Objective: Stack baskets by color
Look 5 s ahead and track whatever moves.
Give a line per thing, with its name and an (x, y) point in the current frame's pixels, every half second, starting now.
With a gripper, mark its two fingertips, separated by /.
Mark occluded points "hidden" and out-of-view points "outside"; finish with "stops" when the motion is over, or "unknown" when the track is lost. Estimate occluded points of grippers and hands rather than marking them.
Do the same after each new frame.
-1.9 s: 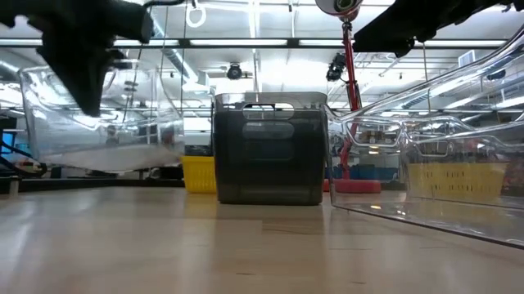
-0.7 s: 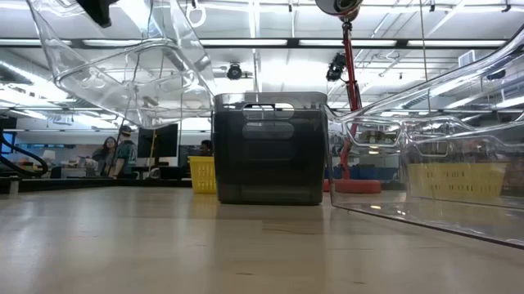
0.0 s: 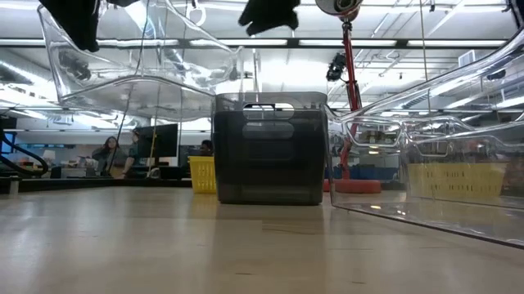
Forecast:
clear plastic bin: (139, 59) (162, 45) (192, 39) (199, 39) (206, 39) (216, 38) (239, 29) (286, 13) (339, 11) (393, 12) (433, 33)
robot's left gripper: (90, 50)/(90, 50) (103, 49)/(103, 49) (127, 48)/(127, 48) (132, 47)/(132, 47) (157, 45)/(152, 46) (180, 36)/(154, 40) outside outside outside outside outside
robot's right gripper: (239, 20)/(245, 31) (228, 38)/(235, 48) (242, 49)/(250, 56) (244, 51)/(248, 54) (246, 52)/(246, 53) (250, 55)/(250, 56) (260, 47)/(260, 48) (275, 17)/(276, 18) outside outside outside

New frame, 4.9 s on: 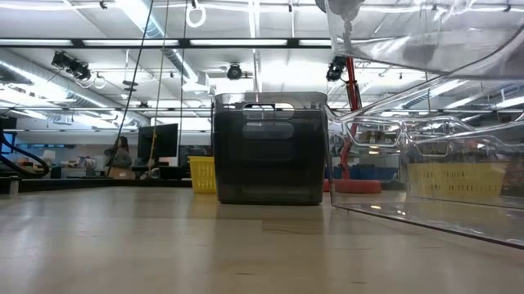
clear plastic bin: (432, 26) (438, 61) (446, 91) (446, 107) (446, 113) (446, 113) (446, 113) (446, 113) (446, 113) (440, 111) (436, 110)
clear plastic bin: (470, 163) (470, 163) (470, 163) (470, 163) (470, 163) (470, 163) (470, 163) (470, 163) (470, 163) (466, 145) (461, 114)
robot's left gripper: outside outside outside outside outside outside outside (180, 5)/(176, 0) (178, 11)/(173, 6) (179, 15)/(175, 10) (180, 16)/(177, 12)
robot's right gripper: outside (374, 15)/(372, 17) (399, 57)/(390, 66) (410, 58)/(394, 81) outside/(504, 88) (500, 88)/(485, 94) (458, 118)/(450, 119) (440, 139)/(431, 140) (432, 155)/(429, 156) (440, 133)/(440, 133) (441, 99)/(440, 99)

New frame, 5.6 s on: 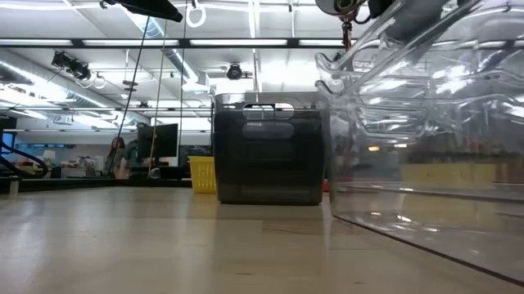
clear plastic bin: (432, 109) (429, 109) (426, 108) (426, 108) (426, 108) (428, 106) (438, 106) (467, 109) (495, 106) stops
clear plastic bin: (436, 147) (432, 147) (429, 146) (429, 146) (429, 146) (431, 145) (440, 145) (468, 145) (496, 139) stops
clear plastic bin: (454, 73) (440, 47) (426, 20) (426, 12) (438, 29) (449, 47) (452, 53) (460, 54) (478, 51) (479, 51) (480, 59)
robot's left gripper: (180, 16)/(176, 11) (180, 16)/(176, 11) (179, 16)/(175, 10) (176, 17)/(170, 7) (177, 14)/(172, 2) (178, 13)/(173, 1) (178, 7)/outside (181, 1)/outside (182, 0)/outside outside (195, 6)/outside
robot's right gripper: (412, 67)/(412, 67) (396, 31)/(396, 31) (399, 5)/(399, 5) outside outside outside outside outside outside outside outside

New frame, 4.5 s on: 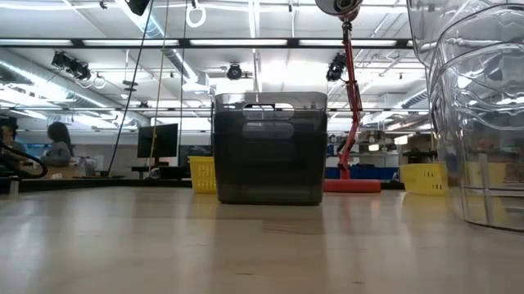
clear plastic bin: (479, 51) (480, 59) (480, 59) (480, 59) (488, 57) (496, 55) (504, 53) (501, 60) (499, 67) (497, 78) (496, 80)
robot's left gripper: outside (195, 6)/outside (195, 4)/outside (193, 8)/outside (193, 7)/outside (193, 7)/outside (193, 9)/outside (193, 9)/outside (188, 20)/(180, 1) (191, 37)/(183, 22) (179, 88)/(174, 82)
robot's right gripper: outside outside outside/(468, 1) (496, 25)/(483, 44) (458, 31)/(455, 37) outside (477, 11)/(476, 12) (480, 31)/(479, 31) (472, 46)/(468, 50) (447, 45)/(437, 56) (413, 77)/(411, 79)

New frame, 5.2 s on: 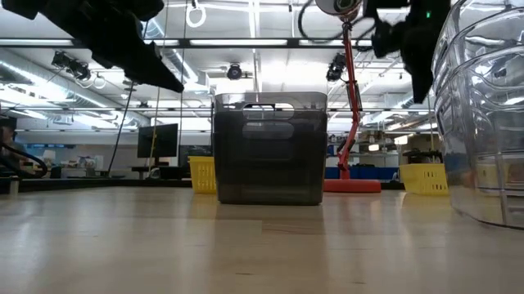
yellow slotted basket: (454, 180) (454, 180) (454, 180) (454, 180) (454, 180) (450, 178) (447, 180) (447, 180) (447, 180) (450, 174) (406, 117)
robot's left gripper: (180, 86)/(174, 79) (166, 84)/(158, 72) (159, 88)/(150, 73) (154, 90)/(145, 75) (149, 92)/(139, 77) (149, 92)/(139, 77) (149, 92)/(138, 77) (149, 92)/(139, 76) (149, 90)/(138, 74) (154, 90)/(143, 76) (176, 63)/(166, 50)
robot's right gripper: (417, 103)/(417, 104) (404, 136)/(409, 137) (416, 160)/(425, 159) (426, 164)/(429, 162) (437, 165)/(439, 163) (447, 174)/(449, 172) (443, 163)/(443, 160) (445, 164)/(440, 157) (447, 182)/(443, 177) (447, 175)/(447, 175) (403, 115)/(403, 115)

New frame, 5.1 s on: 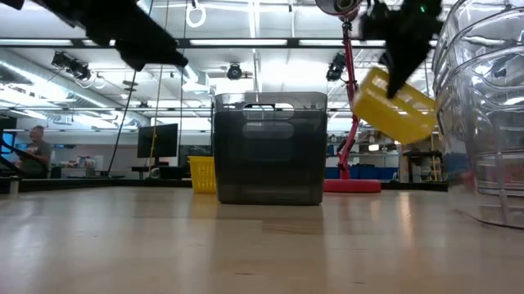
yellow slotted basket: (397, 106) (332, 60) (296, 47) (270, 29) (243, 17) (204, 70) (203, 71) (199, 74) (165, 65) (125, 52) (133, 56)
robot's left gripper: (182, 60)/(174, 46) (191, 57)/(181, 46) (204, 35)/(196, 26) outside outside outside outside outside outside outside (109, 34)/(109, 34)
robot's right gripper: (390, 100)/(389, 100) (332, 53)/(331, 53) (301, 38)/(301, 38) outside outside (278, 12)/(277, 12) (280, 19)/(278, 20) (277, 29)/(274, 29) (273, 26)/(256, 32) outside/(303, 20) (350, 71)/(319, 87)

